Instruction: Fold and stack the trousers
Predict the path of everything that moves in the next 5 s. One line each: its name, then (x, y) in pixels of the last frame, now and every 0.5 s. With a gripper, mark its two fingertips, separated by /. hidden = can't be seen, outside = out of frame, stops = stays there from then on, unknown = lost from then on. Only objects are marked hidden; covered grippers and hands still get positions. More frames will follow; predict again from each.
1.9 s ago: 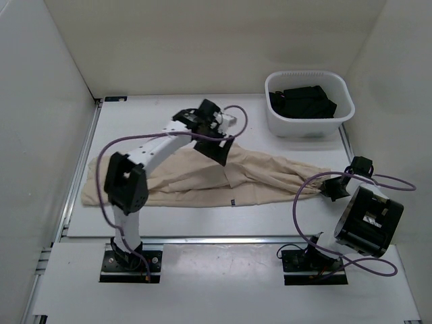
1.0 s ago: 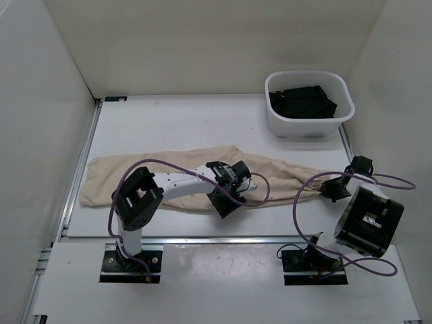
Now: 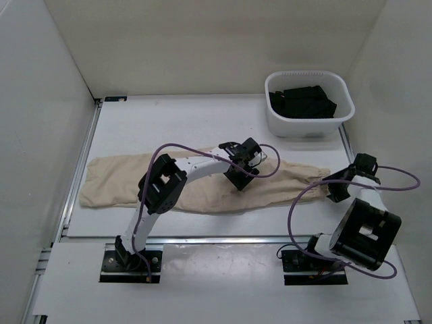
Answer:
beige trousers: (202, 181) (204, 181) (207, 182) (216, 184) (216, 185) (210, 187) (210, 189) (214, 190) (215, 190) (215, 190) (224, 188)
robot's left gripper: (230, 178)/(240, 189) (230, 179)/(241, 190) (217, 168)/(231, 180) (140, 188)/(158, 192) (142, 189)/(159, 193) (142, 189)/(159, 193) (138, 178)/(156, 181) (199, 175)/(214, 187) (197, 190)/(210, 202) stops
robot's right gripper: (323, 185)/(329, 195) (323, 186)/(323, 188) (338, 180)/(338, 180) (299, 125)/(299, 125) (214, 166)/(214, 166) (199, 181)/(203, 180) (225, 167)/(226, 167) (276, 207)/(276, 207) (273, 189)/(294, 200) (276, 177)/(295, 189) (271, 192)/(272, 193)

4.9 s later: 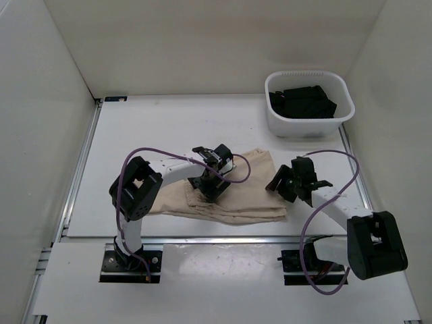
beige trousers: (215, 190) (252, 184) (251, 189) (243, 193) (246, 190) (249, 187) (237, 186) (228, 181) (224, 178) (226, 177) (227, 177)
robot's left gripper: (197, 189)/(210, 201) (186, 164)/(204, 175) (167, 180)/(186, 188) (171, 185)/(188, 187) (194, 198)/(209, 205) (211, 185)/(211, 185) (210, 170)/(210, 170) (178, 159)/(191, 160) (175, 150)/(190, 154) (186, 193)/(198, 199) (191, 173)/(204, 179)
robot's right gripper: (267, 187)/(278, 194) (309, 182)/(309, 182) (238, 162)/(238, 162) (220, 186)/(220, 186) (250, 170)/(250, 170) (259, 173)/(259, 173) (224, 162)/(224, 162) (182, 173)/(198, 172) (236, 169)/(237, 170) (253, 185)/(253, 185) (253, 170)/(253, 170)

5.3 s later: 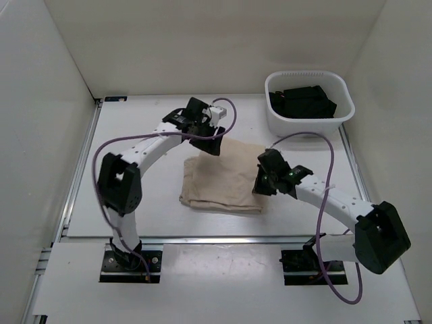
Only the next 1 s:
robot's left gripper: (207, 148)/(219, 154) (201, 152)/(214, 157) (103, 149)/(128, 147)
robot's right gripper: (254, 190)/(254, 190) (251, 190)/(267, 194) (307, 157)/(332, 169)

